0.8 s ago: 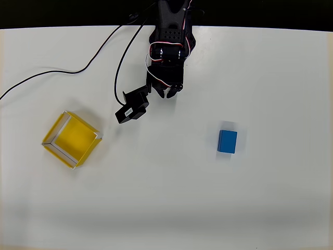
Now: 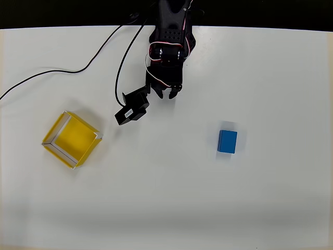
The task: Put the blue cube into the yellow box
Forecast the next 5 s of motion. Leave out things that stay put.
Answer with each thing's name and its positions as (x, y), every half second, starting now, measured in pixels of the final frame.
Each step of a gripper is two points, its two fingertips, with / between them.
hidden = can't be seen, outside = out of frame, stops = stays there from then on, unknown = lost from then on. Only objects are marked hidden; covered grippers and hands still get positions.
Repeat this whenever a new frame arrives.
blue cube: (227, 142) (227, 142) (227, 142) (227, 142) (227, 142) (227, 142) hidden (215, 163) (137, 161) (82, 141) (63, 138)
gripper: (162, 98)/(167, 98) (166, 129)/(184, 133) (194, 141)/(226, 150) (201, 140)/(231, 149) (209, 139)/(235, 146) (210, 139)/(228, 143) (213, 142)/(226, 144) (208, 161)/(223, 163) (132, 168)/(148, 175) (71, 136)/(82, 148) (56, 132)/(65, 145)

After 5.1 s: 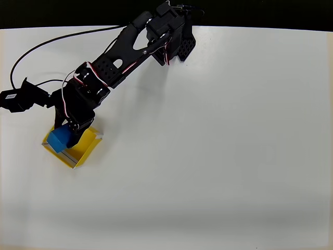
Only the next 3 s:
blue cube: (60, 139) (65, 138) (68, 139) (70, 146) stops
gripper: (56, 134)/(65, 146) (61, 133)/(70, 144) (61, 133)/(70, 144) (62, 132)/(76, 149) (119, 141)/(120, 142) (161, 123)/(161, 123) (166, 104)/(166, 104)

